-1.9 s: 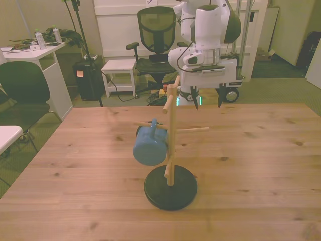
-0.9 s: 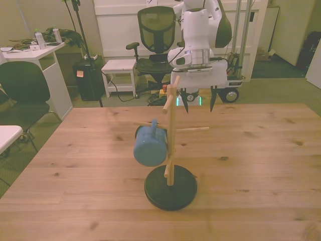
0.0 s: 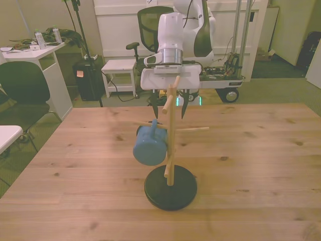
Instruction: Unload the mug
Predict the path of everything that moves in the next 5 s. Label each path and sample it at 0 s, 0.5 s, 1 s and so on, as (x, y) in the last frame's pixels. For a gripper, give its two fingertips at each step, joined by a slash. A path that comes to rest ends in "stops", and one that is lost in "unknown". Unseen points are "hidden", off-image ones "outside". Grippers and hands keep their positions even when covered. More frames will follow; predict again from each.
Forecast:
gripper: (159, 118)/(182, 118) (156, 122)/(180, 123) (157, 123)/(182, 122) (153, 125)/(178, 123) (143, 125)/(171, 124) (135, 137)/(164, 135) (129, 140)/(158, 140) (129, 144)/(160, 143) (129, 144)/(160, 143) (137, 144)/(153, 143) (142, 144)/(145, 143)

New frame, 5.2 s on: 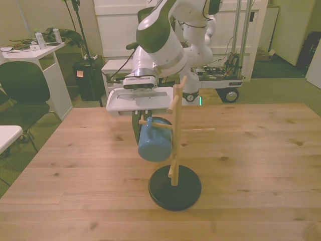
blue mug: (155, 140) (150, 133) (144, 126) (156, 115) (168, 111) (177, 111) (186, 112) (189, 114) (187, 119) (183, 128) (183, 130)
gripper: (142, 143)/(143, 143) (134, 136)/(134, 136) (130, 130)/(130, 130) (140, 118)/(140, 118) (169, 114)/(169, 114) (184, 114)/(184, 114) (181, 119)/(181, 119) (184, 116)/(184, 116) (179, 123)/(179, 123) (175, 132)/(175, 132) (173, 132)/(173, 132)

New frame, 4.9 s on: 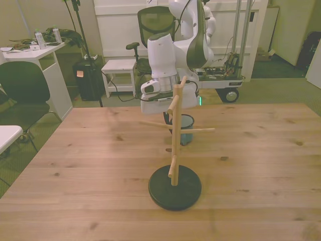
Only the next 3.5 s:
gripper: (174, 132)/(174, 132) (170, 131)/(176, 130) (166, 131)/(180, 129) (162, 131)/(183, 128) (162, 120)/(182, 115) (164, 107)/(182, 100) (167, 106)/(184, 100) (176, 103)/(192, 97)

